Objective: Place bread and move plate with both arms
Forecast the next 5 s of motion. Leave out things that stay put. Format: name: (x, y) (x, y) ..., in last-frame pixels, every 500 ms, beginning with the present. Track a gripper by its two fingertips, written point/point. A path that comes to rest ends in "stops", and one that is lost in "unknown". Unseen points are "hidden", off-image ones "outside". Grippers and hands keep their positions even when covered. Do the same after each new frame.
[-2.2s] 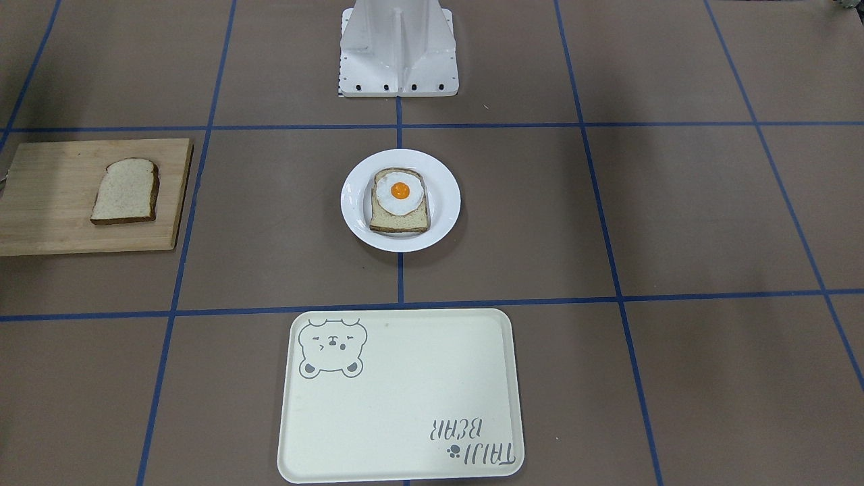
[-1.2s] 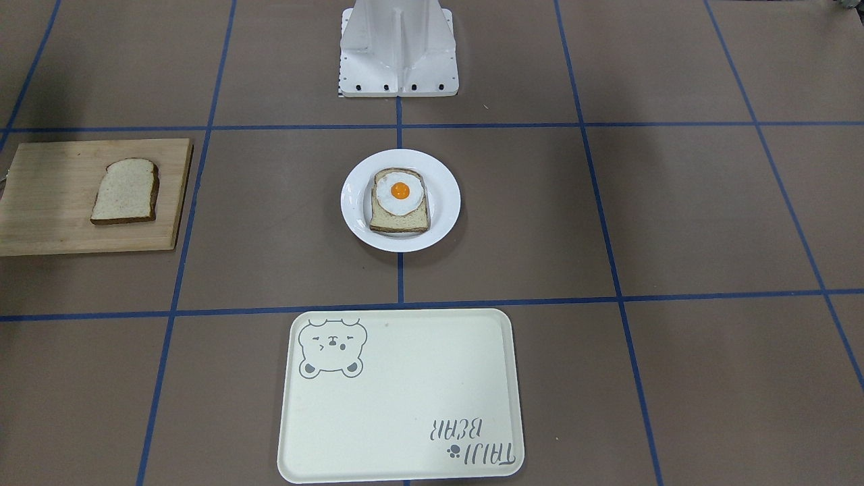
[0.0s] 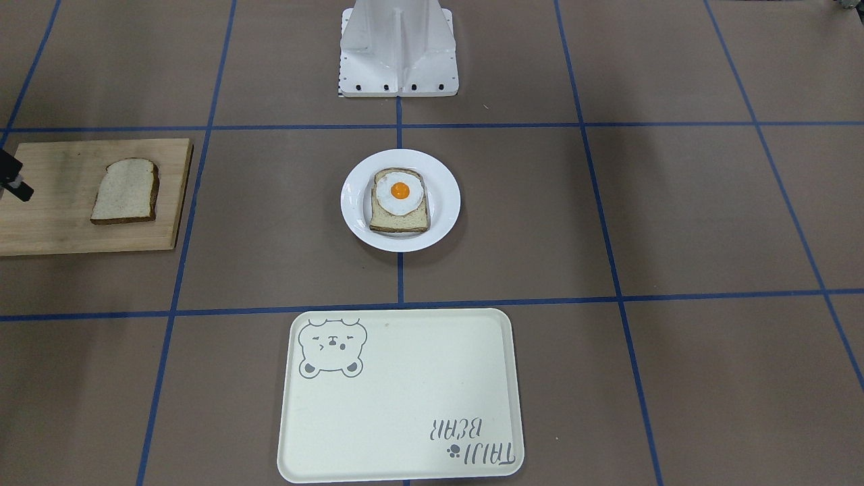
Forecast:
robot's right gripper: (31, 200)/outside (94, 220)/(52, 225) (107, 222)/(80, 227) (104, 218)/(85, 221) (108, 215)/(93, 218) (107, 214)/(106, 214) (107, 206)/(106, 206) (87, 200)/(86, 200) (71, 194)/(71, 195) (81, 200)/(80, 200) (80, 187)/(79, 187)

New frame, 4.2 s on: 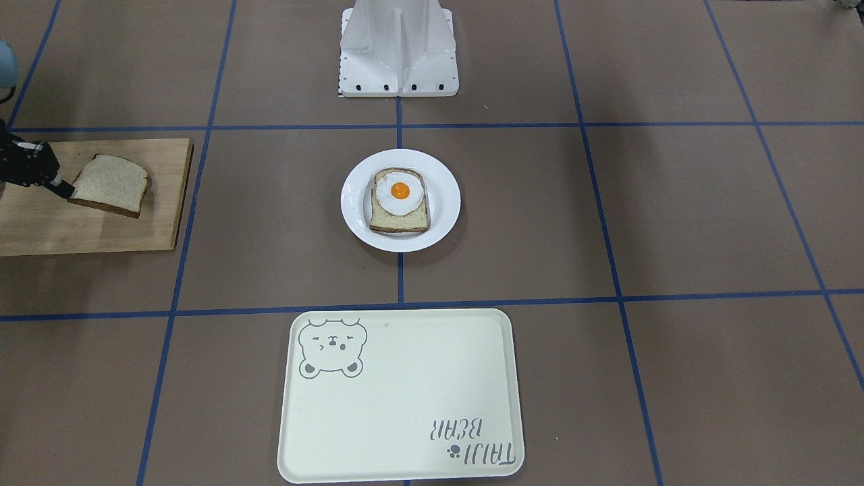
plain bread slice: (109, 185) (117, 180) (124, 174) (171, 170) (255, 167) (339, 163) (359, 170) (380, 176) (400, 182) (400, 189) (399, 196)
robot's right gripper: (74, 196)/(74, 197) (81, 196)/(80, 196) (83, 185)/(83, 186) (98, 179)/(97, 180) (184, 179)/(183, 180) (315, 170)/(314, 171) (383, 159)/(383, 160) (382, 173)/(381, 173) (378, 199)/(377, 199) (370, 217)/(369, 217) (355, 234)/(330, 247)

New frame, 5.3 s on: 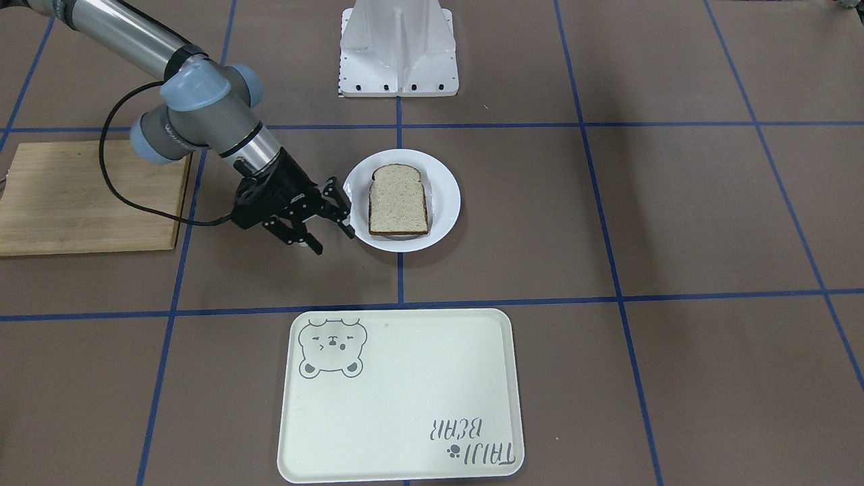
robot's left gripper: outside outside outside (817, 176)/(780, 151) (672, 187)/(638, 164) (544, 184)/(511, 165) (503, 185)/(474, 170) (473, 186)/(456, 175) (459, 182)/(444, 174) (458, 187)/(445, 180) (450, 193)/(438, 187)
robot's right gripper: (321, 256)/(279, 274) (163, 309)/(104, 324) outside outside outside outside stops

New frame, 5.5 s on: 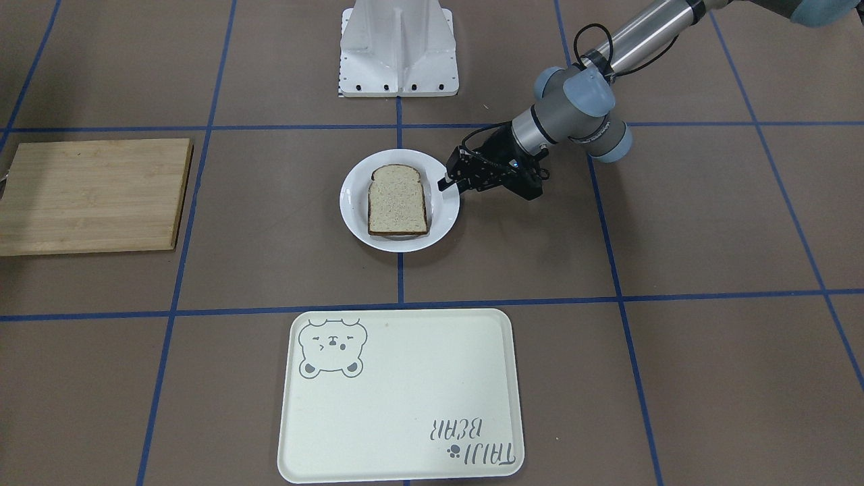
plain bread slice: (397, 200) (392, 198) (389, 196) (387, 195) (384, 194) (381, 195) (376, 198) (386, 274) (395, 351) (399, 386) (401, 399)
round white plate: (400, 200) (395, 199) (392, 197) (390, 196) (388, 194) (385, 193) (380, 194) (386, 267) (393, 344) (396, 377) (398, 389)
bread slice with fried egg: (398, 201) (393, 200) (390, 199) (389, 197) (387, 195) (383, 196) (379, 198) (387, 273) (396, 349) (398, 381) (398, 392)
robot's left gripper: (447, 195)/(436, 189) (442, 192)/(434, 188) (436, 190)/(433, 188) (436, 189)/(432, 187) (433, 184)/(430, 182) (429, 178)/(427, 177) (421, 182)/(420, 181) (430, 217)/(429, 217) (426, 292)/(425, 292) (418, 335)/(417, 335) (420, 340)/(417, 341)

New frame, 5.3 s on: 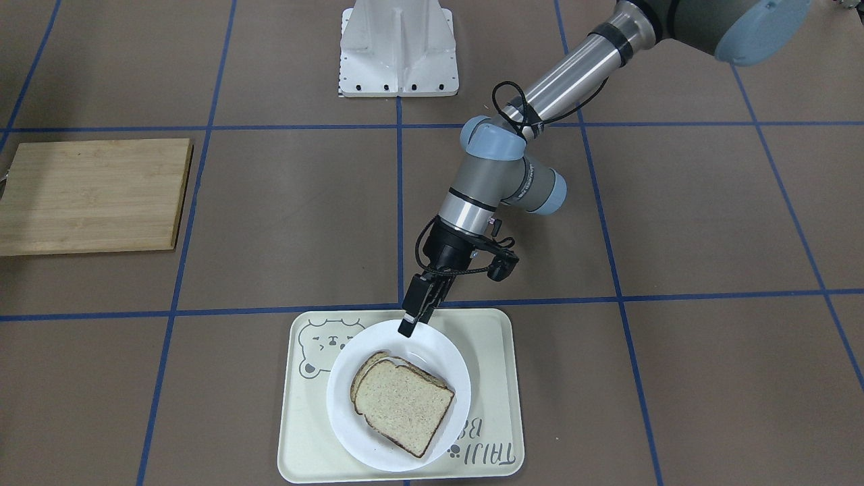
robot's left gripper: (418, 330)/(405, 338) (432, 286)/(411, 294) (444, 249)/(409, 244) (539, 243)/(493, 224) (700, 274)/(641, 253) outside/(797, 246) outside outside outside outside outside

